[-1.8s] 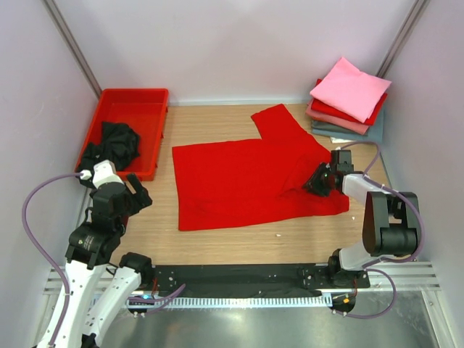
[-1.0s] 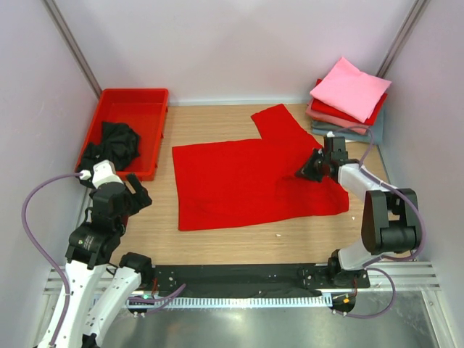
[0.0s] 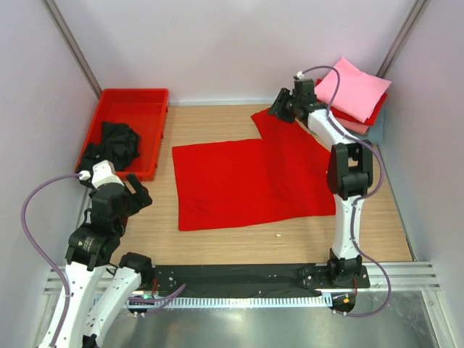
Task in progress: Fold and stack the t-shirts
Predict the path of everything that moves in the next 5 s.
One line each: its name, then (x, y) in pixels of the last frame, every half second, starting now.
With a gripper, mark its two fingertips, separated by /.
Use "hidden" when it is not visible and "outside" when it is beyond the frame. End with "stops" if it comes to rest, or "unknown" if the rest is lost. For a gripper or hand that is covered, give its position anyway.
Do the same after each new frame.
red t-shirt: (260, 176) (260, 176) (260, 176) (260, 176) (260, 176) (260, 178) (258, 182) (257, 186) stops
robot's left gripper: (126, 199)/(146, 188) (124, 198)/(144, 188) (124, 198)/(145, 187) (125, 198)/(146, 188) (126, 198)/(147, 188) (146, 176)/(164, 168) (171, 148)/(185, 142) (174, 154)/(187, 149) (171, 156)/(184, 150) (167, 150)/(183, 141) (179, 149)/(181, 148)
robot's right gripper: (268, 113)/(277, 116) (269, 102)/(288, 106) (271, 103)/(290, 104) (278, 107)/(280, 107) (282, 110)/(282, 110) (291, 110)/(291, 110) (305, 134)/(305, 134) (310, 147)/(310, 147) (314, 147)/(314, 147) (315, 151)/(315, 151) (314, 153)/(314, 153)

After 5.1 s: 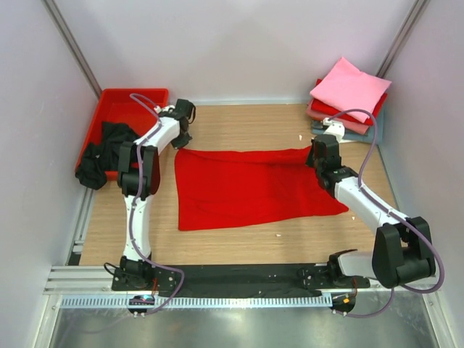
red t-shirt: (257, 186) (259, 177) (261, 183) (261, 185) (261, 187) (261, 188) (260, 188) (257, 183) (252, 179) (254, 183) (256, 182)
robot's left gripper: (181, 147)/(181, 147) (181, 132)/(181, 132) (179, 152)/(179, 152) (178, 156)/(178, 156) (178, 167)/(178, 167) (159, 187)/(180, 180) (177, 173)/(196, 169) (187, 193)/(205, 188) (215, 225)/(236, 225) (233, 246)/(260, 247) (214, 208)/(239, 208)
robot's right gripper: (314, 153)/(314, 153) (327, 132)/(327, 132) (328, 137)/(328, 137) (335, 148)/(335, 148) (340, 154)/(340, 154) (335, 173)/(353, 184) (311, 180)/(326, 188) (295, 170)/(309, 177) (257, 131)/(271, 135) (242, 121)/(257, 125) (261, 133)/(279, 138)

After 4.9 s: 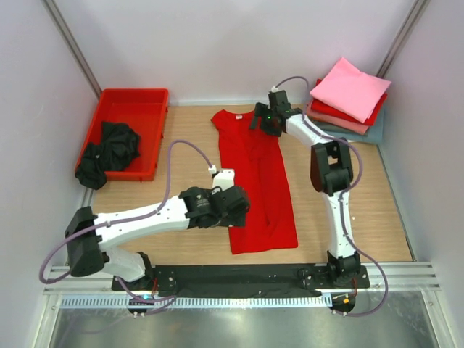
red t-shirt: (256, 182) (256, 182) (256, 182) (256, 182) (255, 181) (251, 183) (250, 184) (250, 184) (250, 184) (249, 175) (249, 161)
robot's left gripper: (214, 216)/(241, 218) (224, 215)/(245, 216) (226, 237)/(248, 240) (223, 241)/(244, 242) (218, 243)/(240, 244) (208, 244)/(230, 244) (205, 249)/(223, 248) (218, 247)/(227, 246) (223, 249)/(223, 249) (225, 223)/(225, 223) (226, 180)/(226, 180)
robot's right gripper: (251, 128)/(267, 132) (286, 183)/(304, 188) (291, 220)/(301, 226) (294, 238)/(303, 243) (297, 241)/(298, 242) (280, 248)/(280, 248) (285, 248)/(285, 248) (286, 248)/(286, 248) (287, 246)/(287, 246) (280, 216)/(280, 216) (285, 174)/(285, 174)

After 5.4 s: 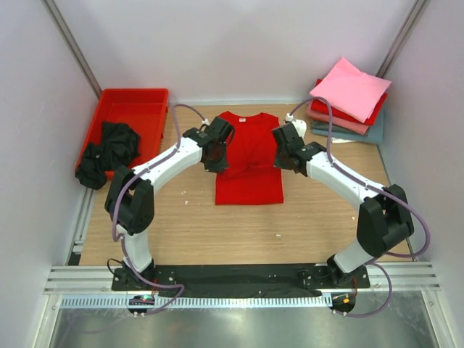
red t-shirt: (249, 159) (249, 158) (249, 157) (249, 157) (249, 157) (249, 157) (249, 157) (249, 164) (249, 176) (247, 175) (245, 167)
robot's left gripper: (222, 172)/(222, 172) (223, 164)/(223, 164) (222, 156)/(227, 155) (200, 144)/(214, 139) (209, 197)/(221, 193) (212, 198)/(223, 193) (216, 197)/(223, 194) (223, 197)/(223, 197) (227, 213)/(227, 213) (219, 205)/(219, 205) (213, 175)/(213, 175)
robot's right gripper: (281, 162)/(281, 162) (280, 157)/(280, 157) (280, 155)/(281, 155) (285, 131)/(302, 136) (276, 189)/(290, 194) (275, 197)/(287, 202) (276, 196)/(282, 199) (279, 198)/(279, 199) (286, 209)/(286, 210) (289, 200)/(290, 200) (283, 174)/(284, 175)

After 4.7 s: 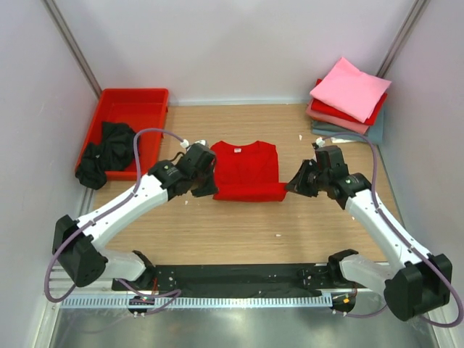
red t-shirt: (246, 172) (244, 163) (244, 157) (244, 157) (242, 158) (238, 159) (241, 149) (265, 110) (283, 87) (328, 68) (352, 62)
robot's left gripper: (217, 191)/(217, 191) (209, 141)/(215, 139) (197, 146)/(212, 135) (192, 160)/(212, 156) (167, 176)/(190, 176) (165, 176)/(187, 177) (157, 187)/(179, 185) (152, 187)/(175, 184) stops
robot's right gripper: (287, 188)/(288, 188) (275, 138)/(277, 139) (270, 138)/(291, 147) (271, 143)/(287, 152) (264, 141)/(275, 147) (258, 154)/(259, 154) (255, 129)/(256, 129) (272, 90)/(272, 91) (288, 64)/(288, 65) (350, 36)/(350, 37) (375, 39)/(375, 40)

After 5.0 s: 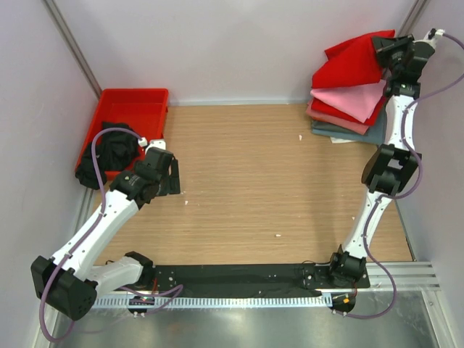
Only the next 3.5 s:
red t-shirt: (352, 62) (349, 80) stops
robot's right gripper: (375, 37)/(375, 37) (375, 78)/(375, 78) (379, 72)/(384, 85) (389, 79)/(401, 98) (407, 49)/(422, 74) (259, 140)/(279, 146) (257, 198)/(279, 198) (281, 184)/(306, 186)

